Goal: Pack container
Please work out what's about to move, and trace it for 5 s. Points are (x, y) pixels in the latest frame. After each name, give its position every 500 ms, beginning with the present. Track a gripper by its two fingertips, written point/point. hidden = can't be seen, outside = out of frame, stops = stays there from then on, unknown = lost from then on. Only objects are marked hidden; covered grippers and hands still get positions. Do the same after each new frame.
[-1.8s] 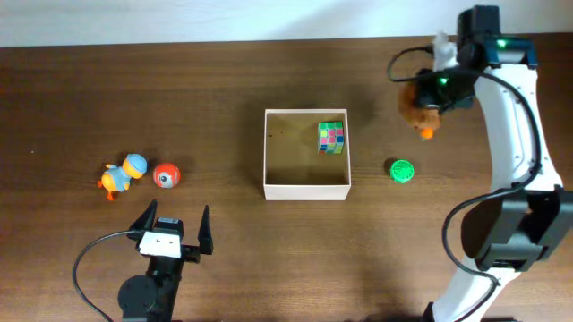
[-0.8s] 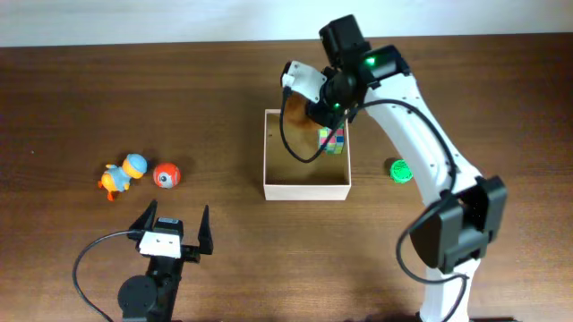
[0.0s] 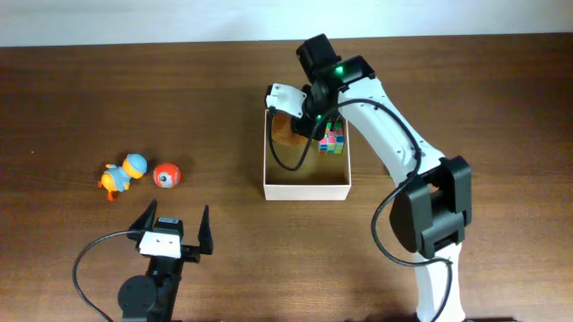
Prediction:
robot's right gripper: (294, 129)/(294, 127) (289, 141)/(296, 113) (288, 145)/(297, 109) (293, 136)/(311, 100) (316, 120)/(355, 96) (377, 115)/(424, 117) (382, 141)/(426, 145) (371, 160)/(411, 159) (377, 165)/(417, 166) (383, 175)/(419, 177) (387, 171)/(412, 173)

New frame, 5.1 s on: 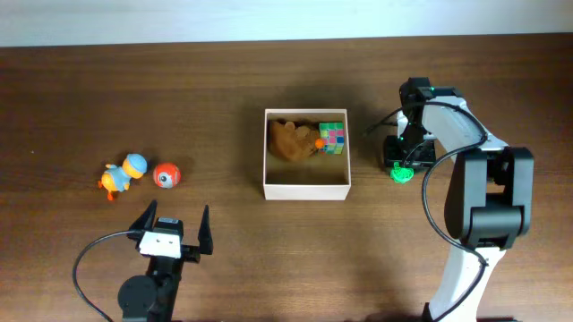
green round toy: (401, 173) (401, 173) (402, 169) (405, 148) (389, 140) (360, 148) (337, 154) (336, 158) (324, 165) (306, 174) (288, 182)
robot's right gripper: (388, 170)/(411, 172) (391, 170)/(407, 171) (392, 170)/(407, 171) (396, 145)/(412, 147) (373, 120)/(388, 119) (324, 146)/(339, 141) (325, 155)/(339, 150) (325, 157)/(339, 152) (326, 168)/(340, 163) (321, 170)/(343, 161) (319, 168)/(342, 159)

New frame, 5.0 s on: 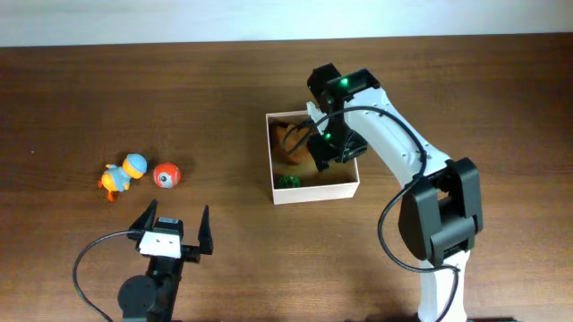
brown plush animal: (297, 144) (297, 144) (297, 144) (297, 144) (284, 143) stops
green round toy: (288, 182) (288, 182) (288, 182) (288, 182) (275, 182) stops
white cardboard box: (312, 156) (312, 156) (312, 156) (311, 156) (297, 155) stops
multicoloured puzzle cube: hidden (334, 137) (334, 137) (333, 137) (321, 137) stops
robot's left gripper: (157, 201)/(205, 207) (157, 201)/(205, 207) (157, 201)/(205, 207) (157, 201)/(205, 207) (157, 201)/(205, 207) (157, 201)/(205, 207) (157, 201)/(205, 207) (154, 200)/(203, 205) (136, 191)/(190, 194) (142, 158)/(194, 162) (162, 136)/(207, 131)
robot's right gripper: (319, 168)/(342, 159) (313, 137)/(342, 126) (361, 142)/(391, 139) (361, 163)/(389, 161) (345, 160)/(373, 158) (369, 144)/(398, 147) (389, 114)/(432, 122) (439, 113)/(482, 129) stops

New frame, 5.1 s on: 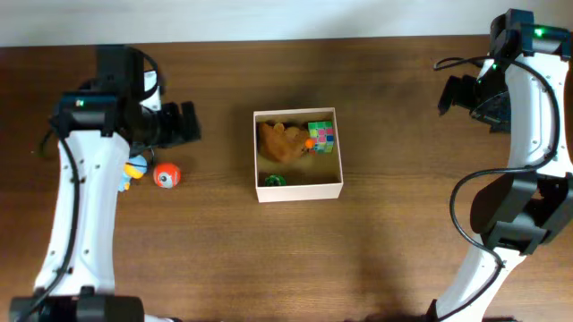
yellow and blue toy duck: (123, 175) (123, 175) (123, 175) (125, 174) (126, 175) (126, 176) (129, 174) (124, 152) (164, 135) (236, 126) (276, 135)
robot's left gripper: (151, 143)/(196, 129) (99, 180)/(138, 151) (92, 182)/(132, 162) (105, 181)/(144, 163) (116, 177)/(138, 167) (127, 173)/(127, 173) (134, 177)/(134, 177) (116, 142)/(116, 142) (140, 112)/(140, 112) (235, 112)/(235, 112) (283, 127)/(283, 127)

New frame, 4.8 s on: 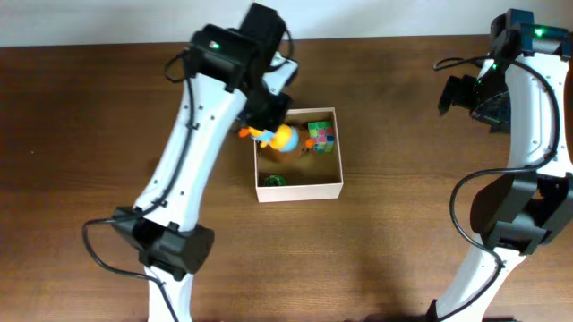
yellow and blue toy duck: (271, 137) (284, 133) (280, 148) (288, 154) (292, 161) (303, 166) (295, 172) stops
robot's left gripper: (270, 124)/(270, 124) (286, 121)/(286, 121) (284, 134)/(284, 134) (285, 148)/(285, 148) (290, 151)/(290, 151) (274, 146)/(301, 147) (272, 141)/(297, 141) (281, 156)/(302, 158) (281, 151)/(301, 152) (274, 142)/(294, 142) (271, 131)/(290, 132)

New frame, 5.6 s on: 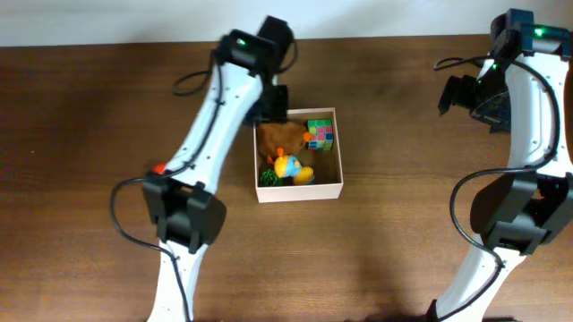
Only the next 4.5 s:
red ball with an eye: (167, 175) hidden (167, 175) (167, 175) (167, 175) (168, 175) (173, 175) (173, 172) (170, 158) (192, 133)
robot's left gripper: (254, 121)/(274, 120) (204, 94)/(232, 92) (153, 146)/(184, 143) (146, 155)/(176, 148) (140, 163)/(184, 157) (147, 168)/(189, 162) (158, 181)/(195, 177) (168, 180)/(187, 178) (163, 163)/(183, 161) (189, 135)/(209, 135)

